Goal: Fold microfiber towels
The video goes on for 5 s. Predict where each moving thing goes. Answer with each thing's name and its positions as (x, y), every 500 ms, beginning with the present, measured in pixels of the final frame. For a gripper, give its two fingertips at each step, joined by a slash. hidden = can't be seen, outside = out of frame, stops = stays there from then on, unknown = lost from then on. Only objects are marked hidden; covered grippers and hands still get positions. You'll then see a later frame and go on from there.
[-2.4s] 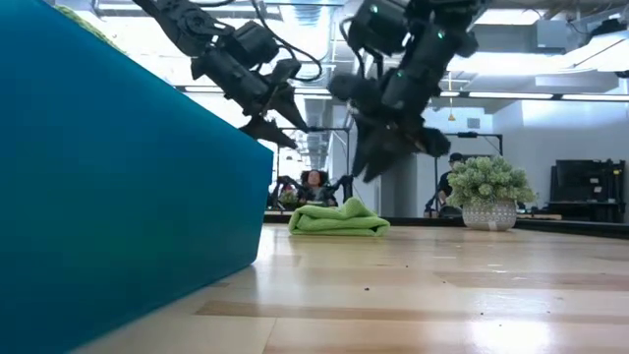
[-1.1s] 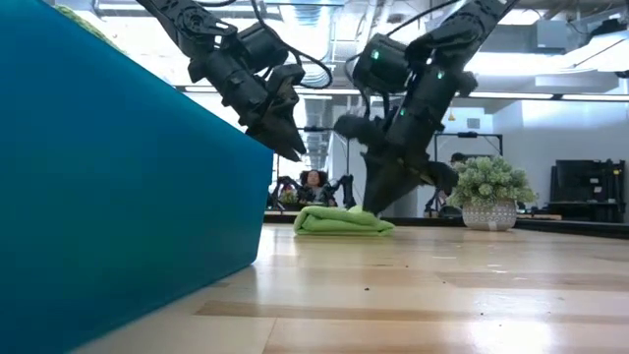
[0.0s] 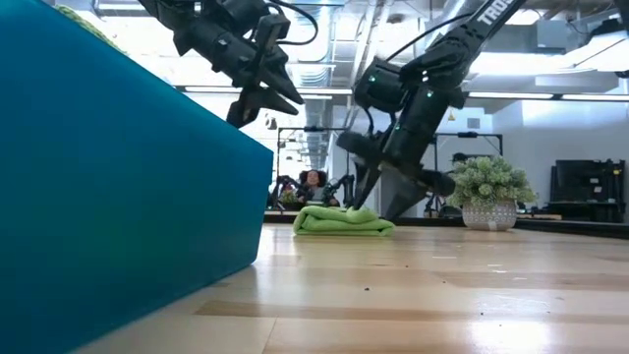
folded green microfiber towel: (343, 221) (315, 175) (286, 129) (253, 78) (185, 18) (73, 2) (59, 2) hidden hidden (147, 44) (125, 25)
robot's left gripper: (297, 114)/(301, 107) (292, 119)/(295, 112) (247, 71)/(248, 70) (187, 3)/(187, 2) outside outside outside stops
robot's right gripper: (355, 209)/(386, 222) (370, 232)/(385, 238) (340, 179)/(341, 179) (270, 47)/(271, 48) outside outside outside outside outside (102, 33)/(103, 40) (112, 46)/(113, 48)

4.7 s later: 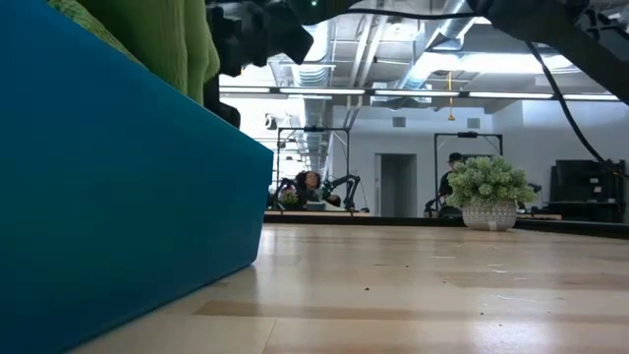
folded green microfiber towel: (147, 44) (110, 12) (133, 39) (155, 59) (151, 59) (161, 69) (127, 74) (123, 75) (111, 76) stops
blue plastic bin: (118, 187) (118, 187) (118, 187) (118, 187) (118, 187) (118, 187) (106, 190) (103, 191) (98, 193) stops
robot's left gripper: outside outside (154, 1)/outside (150, 8)/(150, 7) (140, 19)/(140, 18) (139, 22)/(139, 21) (139, 18)/(139, 17) (139, 18)/(139, 17) (140, 21)/(140, 20) (142, 8)/(143, 7) outside
robot's right gripper: (115, 57)/(116, 62) outside (115, 60)/(117, 66) (147, 81)/(156, 105) outside (75, 74)/(79, 77) (27, 132)/(32, 134) outside outside outside outside

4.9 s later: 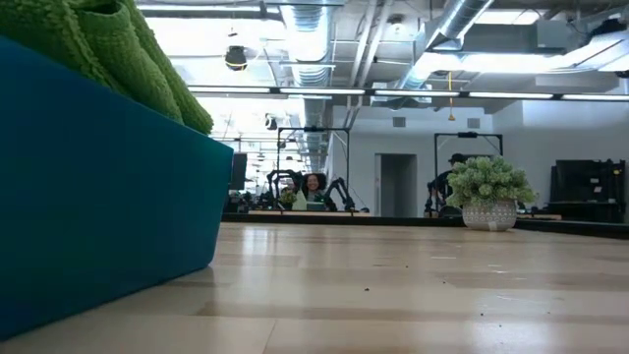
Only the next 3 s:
robot's left gripper: outside (148, 38)/(148, 38) (122, 43)/(122, 42) (132, 70)/(132, 69) (143, 114)/(143, 113) (139, 118)/(139, 117) (139, 119)/(139, 118)
robot's right gripper: outside (459, 59)/(459, 61) (481, 81)/(481, 83) (481, 107)/(481, 110) stops

